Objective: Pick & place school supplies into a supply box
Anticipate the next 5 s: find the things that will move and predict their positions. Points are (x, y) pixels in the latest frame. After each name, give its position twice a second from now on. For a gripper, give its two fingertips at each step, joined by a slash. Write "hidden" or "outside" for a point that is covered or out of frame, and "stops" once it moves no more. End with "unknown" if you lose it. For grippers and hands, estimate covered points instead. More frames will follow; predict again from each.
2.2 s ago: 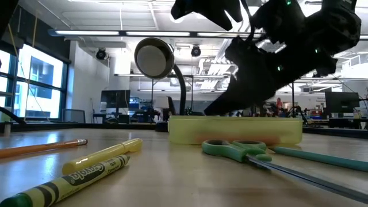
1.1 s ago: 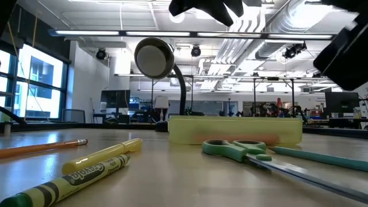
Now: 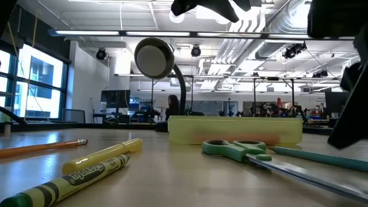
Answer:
teal pencil: (327, 159) (327, 158) (327, 156) (328, 155) (330, 155) (331, 155) (328, 150) (325, 108) (300, 82) (270, 85) (249, 103)
robot's left gripper: (237, 19)/(249, 7) (237, 19)/(249, 7) (236, 20)/(248, 8) (235, 21)/(247, 9) (235, 21)/(247, 9) (236, 20)/(248, 8) (238, 19)/(250, 6) (238, 18)/(250, 6) (230, 10)/outside outside outside
robot's right gripper: (335, 140)/(333, 143) (314, 158)/(314, 156) (333, 167)/(320, 157) (356, 171)/(343, 162) (335, 143)/(332, 141) (352, 197)/(347, 187) (336, 189)/(332, 182) (336, 163)/(335, 162) (279, 66)/(279, 66) (221, 92)/(221, 92) (208, 119)/(208, 119)

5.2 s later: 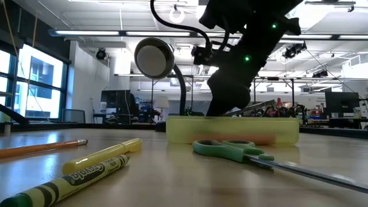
teal pencil: (239, 112) (237, 129) stops
orange pencil: (38, 148) (38, 148) (38, 148) (38, 148) (38, 148) (38, 148) (39, 148) (45, 149) (51, 148) (48, 144) (43, 139)
robot's left gripper: outside outside outside (52, 39)/(67, 34) (22, 132)/(40, 129) (33, 149)/(50, 147) (49, 164)/(64, 164) (66, 161)/(81, 162) (85, 159)/(88, 159) (148, 82)/(148, 82) (160, 30)/(162, 30)
robot's right gripper: (207, 121)/(207, 121) (213, 122)/(214, 119) (245, 43)/(244, 44) (282, 11)/(281, 13) (282, 15)/(281, 16) (281, 14)/(281, 16) (282, 15)/(281, 16) (282, 15)/(281, 17) (282, 15)/(281, 17) (280, 14)/(280, 16) (287, 18)/(285, 20)

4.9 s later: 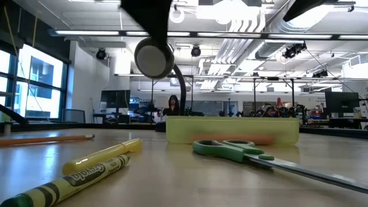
orange pencil: (44, 139) (41, 139) (41, 139) (41, 139) (41, 139) (41, 139) (41, 139) (41, 139) (39, 139) (42, 137) (94, 84)
robot's left gripper: (160, 50)/(162, 50) outside (59, 77)/(69, 74) (71, 81)/(79, 81) (69, 123)/(77, 122) (65, 142)/(71, 141) (65, 145)/(71, 145) (82, 147)/(89, 149) (83, 148)/(87, 149) (88, 146)/(93, 146) (135, 120)/(140, 120)
robot's right gripper: (286, 17)/(284, 19) (294, 54)/(292, 53) (271, 14)/(269, 17) (277, 18)/(272, 22) (277, 17)/(272, 22) (276, 18)/(272, 22) (277, 17)/(272, 22) (277, 18)/(273, 22) (278, 18)/(274, 23) (279, 18)/(274, 23) (277, 14)/(272, 18)

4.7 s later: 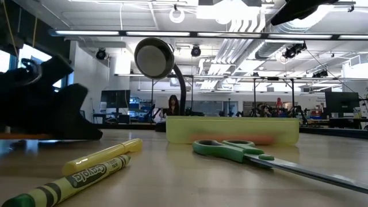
orange pencil: (44, 136) (119, 59) (186, 70) (201, 102) (216, 128) (217, 129) stops
robot's left gripper: (93, 140)/(98, 140) (182, 93)/(187, 93) (234, 82)/(239, 81) (252, 106)/(256, 104) (252, 110)/(260, 107) (252, 72)/(259, 61) (189, 71)/(206, 54) (133, 51)/(150, 33) (143, 55)/(161, 38) (142, 57)/(159, 40) (141, 57)/(158, 41)
robot's right gripper: (278, 18)/(273, 22) (278, 15)/(272, 19) (283, 14)/(276, 19) (282, 15)/(276, 20) (282, 15)/(276, 20) (283, 17)/(277, 22) (284, 19)/(278, 24) (297, 24)/(290, 34) (264, 88)/(268, 96) (230, 99)/(235, 108) (234, 135)/(240, 137)

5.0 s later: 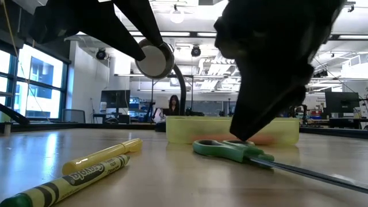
green-handled scissors: (266, 160) (265, 165) (307, 162) (341, 159) (341, 158) (342, 158) (344, 158) (344, 157) (335, 159) (308, 143) (271, 115)
robot's left gripper: (141, 57)/(158, 41) (141, 57)/(158, 41) (140, 58)/(158, 41) (141, 57)/(159, 40) (141, 57)/(158, 40) (141, 57)/(159, 40) (141, 57)/(159, 40) (141, 57)/(158, 40) (142, 57)/(159, 39) (143, 56)/(161, 38) (146, 53)/(164, 35)
robot's right gripper: (234, 135)/(240, 137) (253, 145)/(256, 146) (358, 170)/(340, 165) (357, 117)/(331, 116) outside outside/(366, 140) outside outside outside/(367, 181) (317, 75)/(316, 75) (262, 86)/(262, 86)

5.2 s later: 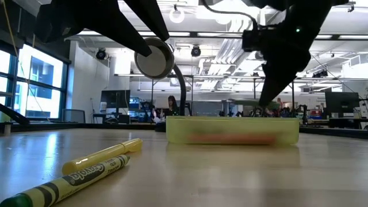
green-handled scissors: (256, 104) (237, 114) (236, 125) stops
yellow marker: (103, 156) (103, 156) (103, 156) (103, 156) (103, 156) (102, 156) (90, 150) (69, 143) (66, 143) stops
robot's left gripper: (147, 53)/(165, 35) (147, 53)/(165, 35) (152, 48)/(170, 27) (113, 65)/(137, 38) (88, 128)/(111, 116) (101, 140)/(122, 135) (102, 147)/(121, 146) (98, 137)/(113, 141) (90, 146)/(105, 148) (89, 158)/(105, 157) (95, 158)/(109, 158)
robot's right gripper: (261, 105)/(261, 105) (255, 117)/(255, 117) (254, 118)/(255, 117) (248, 110)/(249, 111) (247, 93)/(247, 96) (244, 90)/(244, 94) stops

